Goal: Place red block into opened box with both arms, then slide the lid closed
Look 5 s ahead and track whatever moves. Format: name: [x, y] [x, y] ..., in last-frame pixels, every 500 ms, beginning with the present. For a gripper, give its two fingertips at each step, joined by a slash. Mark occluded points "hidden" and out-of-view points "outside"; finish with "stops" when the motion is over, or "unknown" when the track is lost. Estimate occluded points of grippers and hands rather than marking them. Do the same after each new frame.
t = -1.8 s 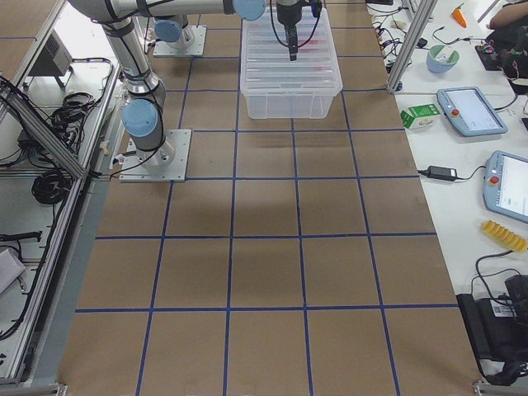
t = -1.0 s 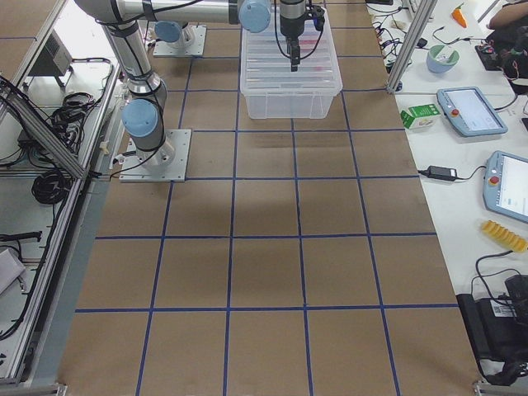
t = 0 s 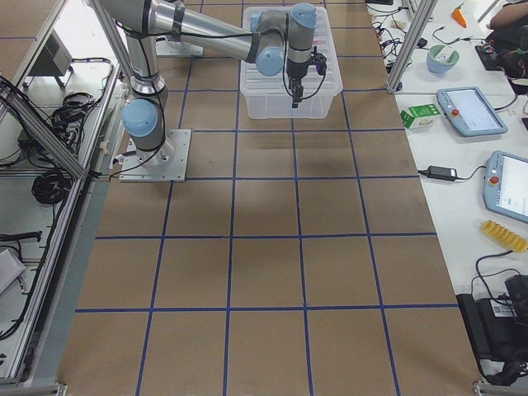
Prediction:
clear ribbed plastic lid: [289, 48] [290, 55] [291, 63] [292, 71] [293, 79] stops
robot's left gripper: outside outside outside/[288, 5] [280, 12]/[287, 17] [281, 20]/[288, 25] [284, 25]/[289, 28] [290, 17]/[293, 19] [292, 1]/[295, 3] [288, 11]/[289, 14] [281, 29]/[282, 33] [278, 42]/[279, 45]
robot's right gripper: [291, 93]/[295, 108] [293, 102]/[297, 116] [297, 114]/[299, 129] [298, 127]/[300, 142] [298, 130]/[299, 146] [299, 129]/[300, 145] [302, 95]/[303, 113] [293, 52]/[295, 69] [288, 50]/[290, 67] stops

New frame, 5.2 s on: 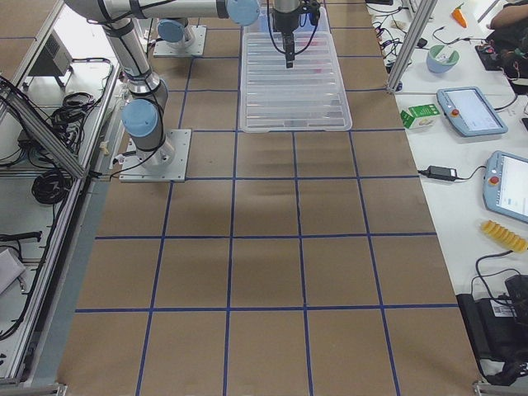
clear ribbed plastic lid: [293, 80] [293, 80] [293, 80] [293, 80] [293, 78] [292, 74] [291, 64] [290, 55] [289, 50] stops
robot's left gripper: [277, 43]/[278, 47] [283, 32]/[286, 41] [286, 4]/[290, 14] outside outside outside stops
robot's right gripper: [287, 51]/[290, 68] [292, 58]/[295, 75] [292, 104]/[297, 124] [290, 140]/[293, 161] [292, 141]/[294, 162] [293, 129]/[295, 149] [293, 117]/[295, 135] [291, 103]/[294, 120] [290, 99]/[293, 116] [297, 76]/[301, 93] [290, 43]/[294, 60]

